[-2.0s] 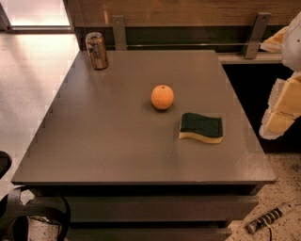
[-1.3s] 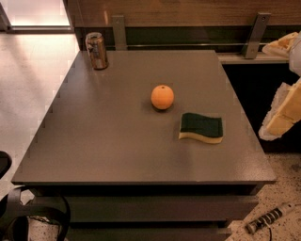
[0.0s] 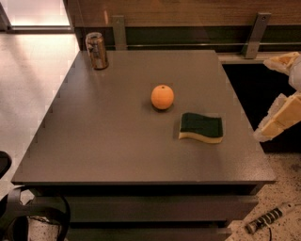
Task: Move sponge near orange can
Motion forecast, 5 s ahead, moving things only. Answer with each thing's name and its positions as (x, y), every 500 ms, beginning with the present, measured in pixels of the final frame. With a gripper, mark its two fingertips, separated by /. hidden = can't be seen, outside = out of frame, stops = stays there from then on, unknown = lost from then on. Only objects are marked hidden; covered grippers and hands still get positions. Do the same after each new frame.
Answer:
green and yellow sponge: (201, 128) (201, 128) (201, 128) (201, 128) (201, 128) (201, 128) (201, 128) (199, 128) (203, 125) (210, 115) (218, 94)
robot gripper: (256, 137)/(265, 63) (237, 146)/(246, 83) (224, 152)/(233, 94) (213, 156)/(223, 102) (208, 158)/(217, 104) (207, 157)/(213, 108) (203, 150)/(207, 112) (201, 145)/(206, 116) (205, 140)/(210, 114) (212, 129)/(217, 105) (219, 107)/(226, 85)

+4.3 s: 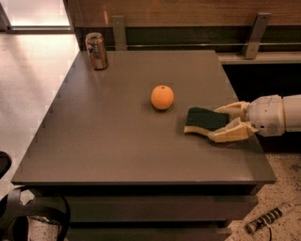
green and yellow sponge: (207, 122) (215, 101) (223, 80) (221, 62) (201, 51) (180, 45) (158, 49) (142, 53) (129, 58) (124, 61) (123, 63)
robot gripper: (210, 137)/(214, 112) (217, 114)/(223, 91) (224, 92)/(231, 71) (222, 73)/(231, 54) (203, 60)/(212, 43) (181, 53)/(192, 37) (159, 57)/(170, 42) (142, 61)/(154, 46) (129, 66)/(141, 51) (125, 69)/(136, 54) (122, 71)/(135, 55)

